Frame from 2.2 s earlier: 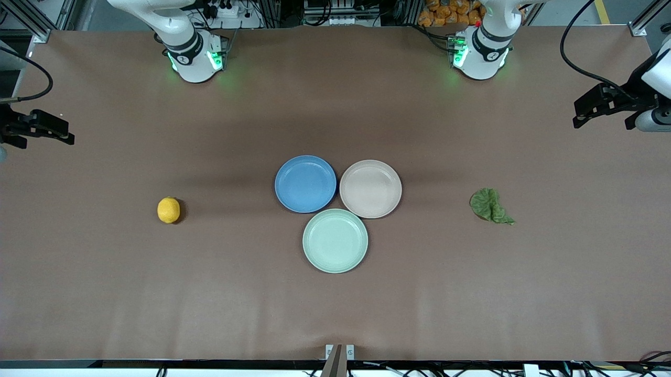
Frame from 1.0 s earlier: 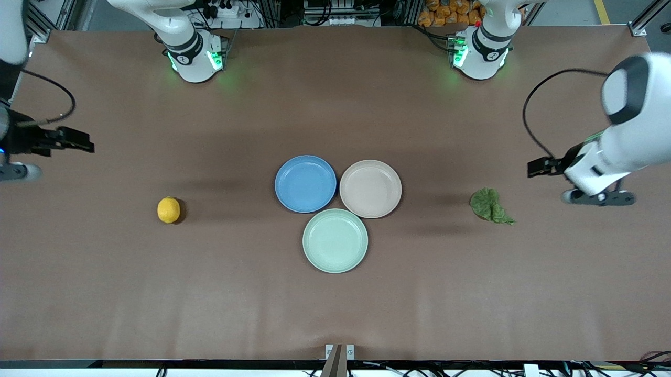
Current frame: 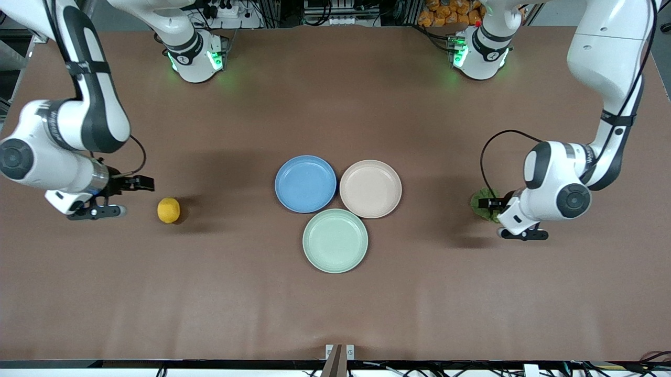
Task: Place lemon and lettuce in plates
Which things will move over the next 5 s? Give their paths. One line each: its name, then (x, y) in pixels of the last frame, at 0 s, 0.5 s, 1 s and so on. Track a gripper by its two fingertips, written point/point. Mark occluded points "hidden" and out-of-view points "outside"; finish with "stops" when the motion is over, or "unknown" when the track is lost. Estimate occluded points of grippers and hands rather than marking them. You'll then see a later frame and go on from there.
yellow lemon: (169, 210) (169, 210) (169, 211) (170, 211) (172, 211) (179, 212) (204, 213) (229, 211) (254, 205) (278, 198) (295, 193)
green lettuce leaf: (490, 206) (489, 206) (486, 206) (469, 205) (452, 203) (439, 202) hidden hidden hidden hidden (382, 193)
robot's left gripper: (483, 205)/(510, 206) (479, 207)/(501, 207) (488, 208)/(490, 208) (486, 210)/(487, 210) (459, 204)/(460, 203) (431, 197)/(431, 197) (405, 191)/(406, 191) (385, 189)/(387, 187) (377, 196)/(397, 184) (442, 198)/(476, 191) (509, 181)/(549, 175)
robot's right gripper: (122, 191)/(152, 188) (145, 199)/(172, 196) (151, 205)/(178, 203) (158, 211)/(184, 208) (164, 212)/(185, 209) (167, 211)/(184, 209) (190, 214)/(207, 212) (232, 210)/(250, 209) (267, 196)/(285, 196) (289, 192)/(306, 191) (285, 192)/(310, 192)

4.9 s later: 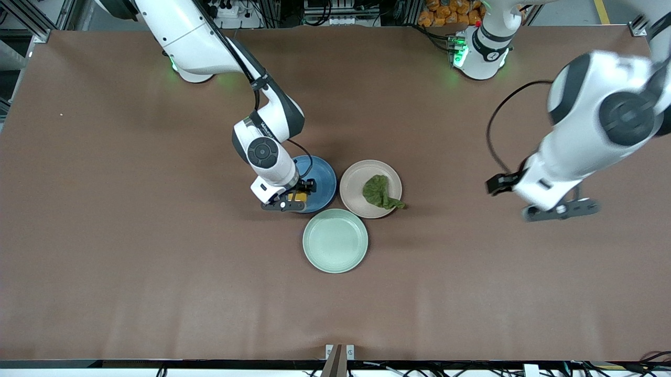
robot's left gripper: (496, 191)/(534, 186) (530, 154)/(573, 147) (546, 148)/(590, 142) (556, 133)/(601, 130) (557, 129)/(602, 128) (544, 127)/(589, 127) (545, 129)/(590, 129) (545, 132)/(589, 132) (546, 132)/(590, 132) stops
robot's right gripper: (287, 192)/(308, 192) (281, 192)/(308, 193) (247, 200)/(276, 199) (196, 206)/(226, 205) (142, 212)/(173, 214) (99, 208)/(132, 210) (68, 187)/(106, 189) (50, 161)/(91, 163) (35, 140)/(77, 142) stops

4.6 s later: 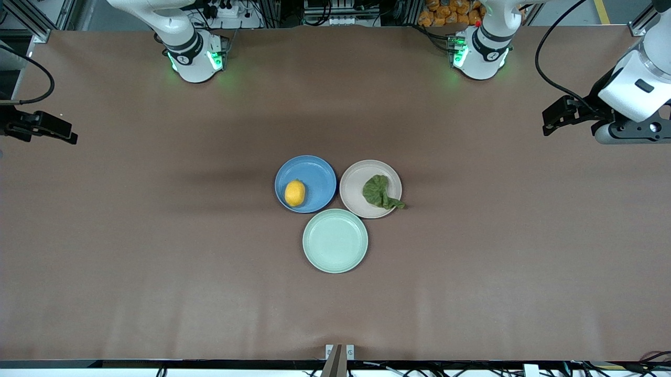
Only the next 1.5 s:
robot's left gripper: (546, 132)/(590, 132) (550, 133)/(594, 132) (551, 133)/(595, 132) (570, 133)/(615, 133)

